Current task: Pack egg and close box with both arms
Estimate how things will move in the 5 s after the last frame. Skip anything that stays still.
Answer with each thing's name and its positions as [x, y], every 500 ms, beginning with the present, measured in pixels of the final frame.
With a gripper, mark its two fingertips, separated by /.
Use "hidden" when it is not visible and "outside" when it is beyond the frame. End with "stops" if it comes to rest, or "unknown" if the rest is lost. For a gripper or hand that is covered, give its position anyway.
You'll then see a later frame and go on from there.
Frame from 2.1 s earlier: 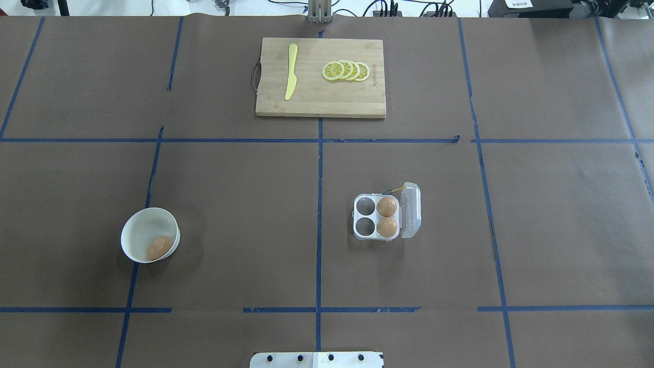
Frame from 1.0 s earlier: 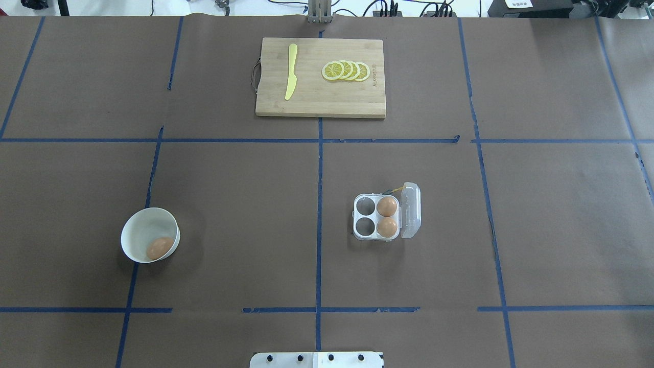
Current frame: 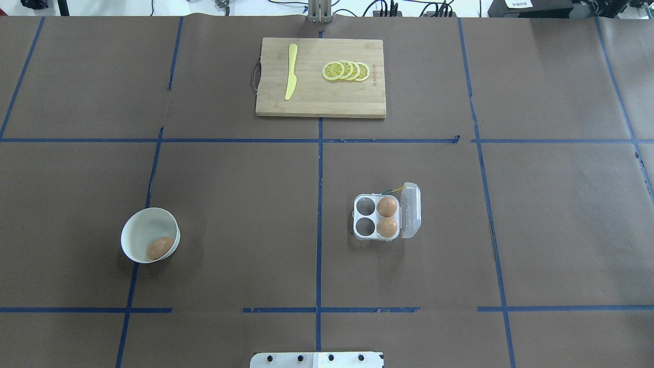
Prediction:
robot's left gripper: outside [0, 140]/[21, 167] [98, 191]/[115, 216] [138, 210]/[153, 232] [143, 223]/[156, 243] [145, 229]/[157, 247] [146, 234]/[158, 251] [148, 237]/[159, 254] [150, 239]/[161, 256] stops

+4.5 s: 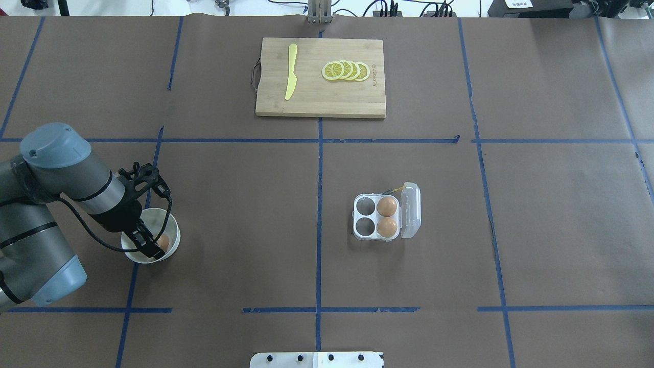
brown egg: [159, 244] [160, 240] [162, 234] [211, 223] [297, 220] [342, 221] [361, 224] stops
robot's left gripper: [151, 241]/[160, 256] [151, 241]/[158, 254] [154, 233]/[162, 246] [196, 219]/[209, 230] [284, 219]/[302, 224] [354, 222]/[374, 223] [362, 223]/[382, 224] [353, 222]/[390, 223] [343, 216]/[382, 216] [291, 196]/[328, 198] [220, 169]/[257, 177]
robot's right gripper: outside outside outside outside outside outside outside outside outside outside [553, 182]/[586, 184]

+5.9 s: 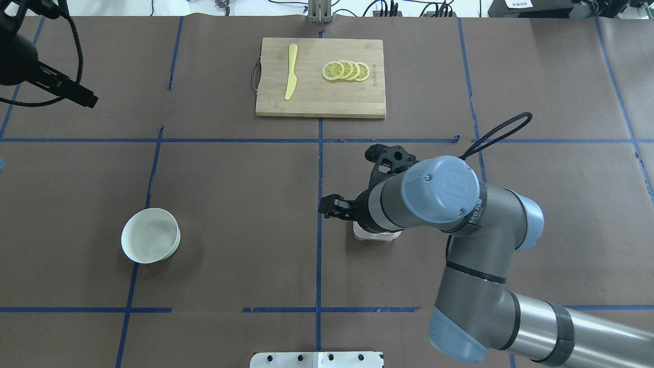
robot's left gripper: [53, 82]/[93, 103] outside/[20, 110] outside outside outside outside outside outside outside outside outside
robot's right gripper: [329, 214]/[368, 224] [317, 187]/[360, 203] [430, 124]/[472, 146] [598, 120]/[637, 129] outside outside outside stops

